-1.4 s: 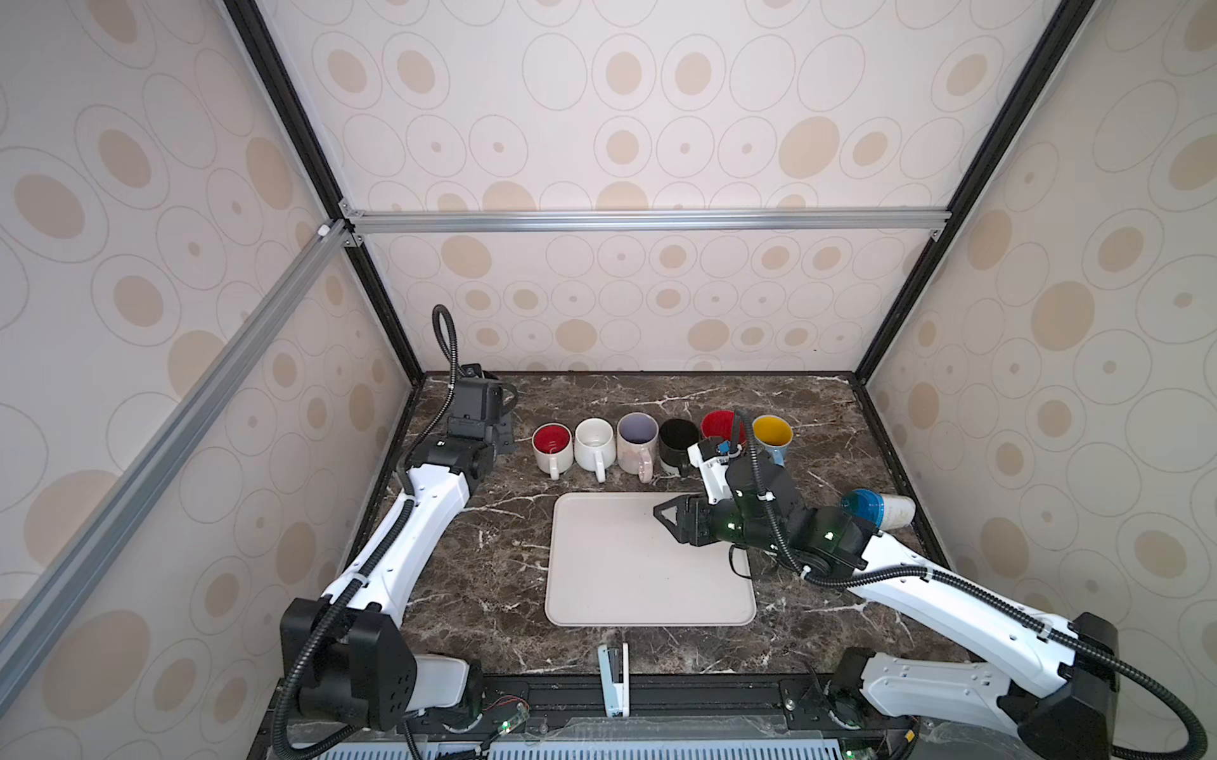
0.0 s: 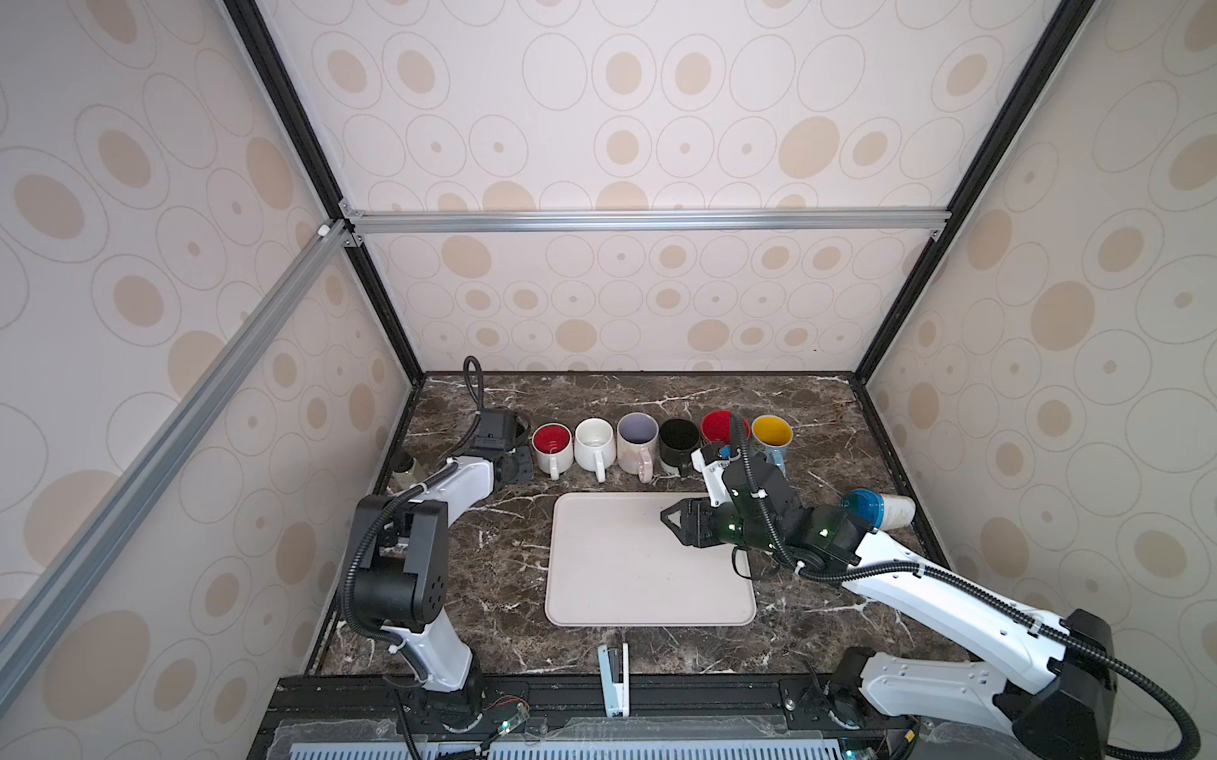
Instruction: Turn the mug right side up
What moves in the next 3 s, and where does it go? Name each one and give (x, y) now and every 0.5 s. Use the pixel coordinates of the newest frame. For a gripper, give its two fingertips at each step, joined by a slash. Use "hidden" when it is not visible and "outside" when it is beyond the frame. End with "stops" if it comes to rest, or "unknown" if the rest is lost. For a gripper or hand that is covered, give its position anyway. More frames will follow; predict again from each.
left gripper: (513, 458)/(527, 456) (521, 459)/(534, 457) (515, 460)/(541, 457) (510, 464)/(540, 462) (507, 471)/(531, 472) (506, 479)/(523, 484) (504, 487)/(515, 495)
right gripper: (660, 517)/(664, 511) (663, 520)/(667, 514) (666, 522)/(670, 516) (681, 514)/(685, 507) (706, 505)/(710, 497) (734, 503)/(739, 495) (763, 502)/(768, 493)

